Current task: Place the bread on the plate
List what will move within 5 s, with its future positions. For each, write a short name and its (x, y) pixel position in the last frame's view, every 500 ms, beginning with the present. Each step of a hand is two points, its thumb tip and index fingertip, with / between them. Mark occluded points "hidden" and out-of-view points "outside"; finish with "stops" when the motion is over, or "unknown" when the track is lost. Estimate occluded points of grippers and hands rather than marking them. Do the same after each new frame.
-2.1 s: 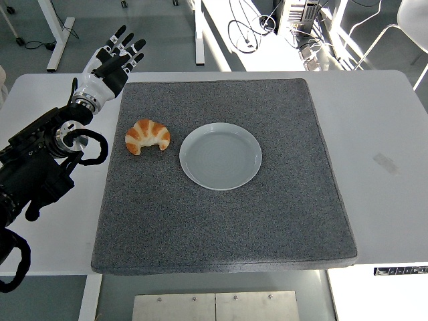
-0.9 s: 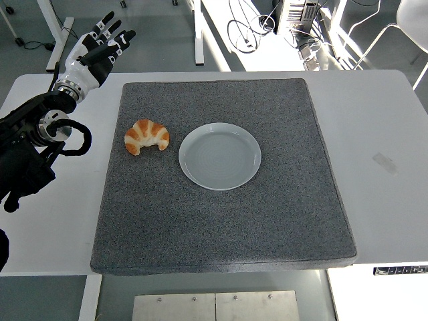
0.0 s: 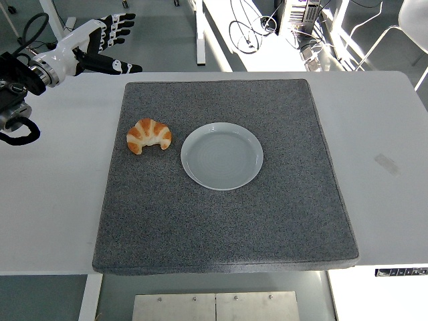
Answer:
croissant bread: (148, 136) (148, 136) (148, 136) (148, 136) (147, 134) (147, 117) (146, 80) (154, 60) (213, 69) (220, 74) (227, 99)
black and white robot hand: (141, 69)/(134, 16) (137, 120)/(148, 68) (139, 138)/(151, 90) (144, 147)/(159, 101) (143, 146)/(158, 109) (144, 129)/(158, 100) (144, 92)/(157, 65) (152, 72)/(165, 45) (209, 80)/(224, 53) (215, 84)/(233, 58) (221, 108)/(242, 86)

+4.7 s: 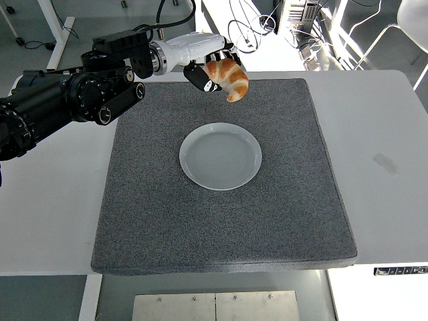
croissant bread: (226, 78) (228, 113) (224, 140) (220, 151) stops
black and white robot hand: (221, 88)/(239, 63) (222, 122)/(243, 101) (217, 147)/(240, 129) (212, 158)/(236, 140) (213, 156)/(243, 129) (223, 135)/(260, 90) (234, 67)/(238, 14) (213, 25)/(192, 0) (186, 38)/(165, 17) (164, 62)/(146, 37) (150, 67)/(137, 49)

